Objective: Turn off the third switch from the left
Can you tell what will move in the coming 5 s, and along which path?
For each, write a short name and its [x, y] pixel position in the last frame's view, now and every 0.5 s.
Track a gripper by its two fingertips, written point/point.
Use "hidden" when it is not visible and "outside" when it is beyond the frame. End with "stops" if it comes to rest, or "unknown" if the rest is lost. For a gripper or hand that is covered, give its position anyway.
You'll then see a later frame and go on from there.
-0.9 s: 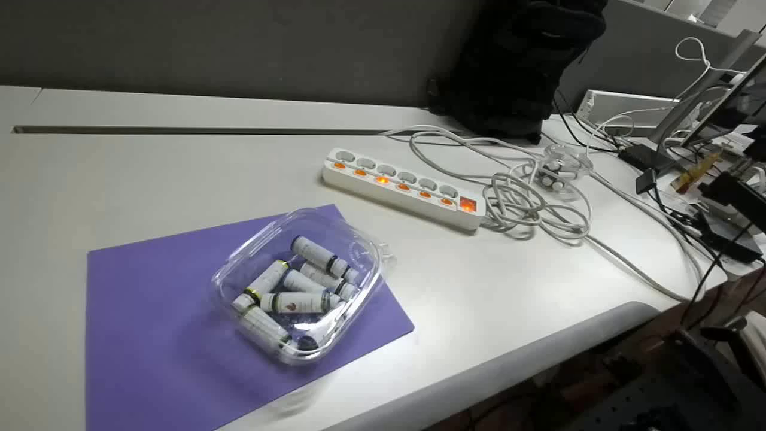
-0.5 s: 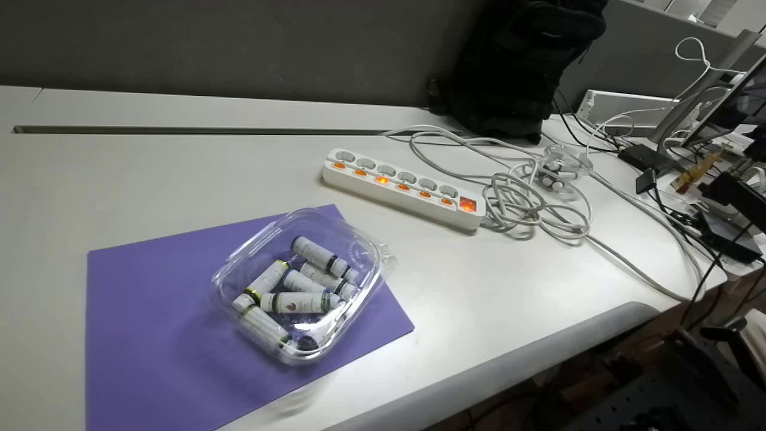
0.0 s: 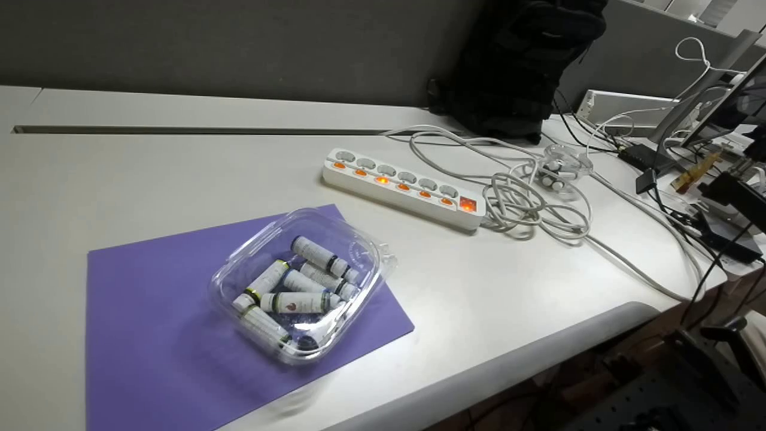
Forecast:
black two-finger robot gripper: outside [452, 36]/[551, 47] [443, 79]/[524, 92] [437, 99]/[510, 113] [433, 114]/[503, 129] [429, 140]/[480, 154] [414, 158]/[436, 162] [404, 166]/[409, 167] [399, 168]/[403, 170] [385, 175]/[390, 176] [384, 179]/[388, 180]

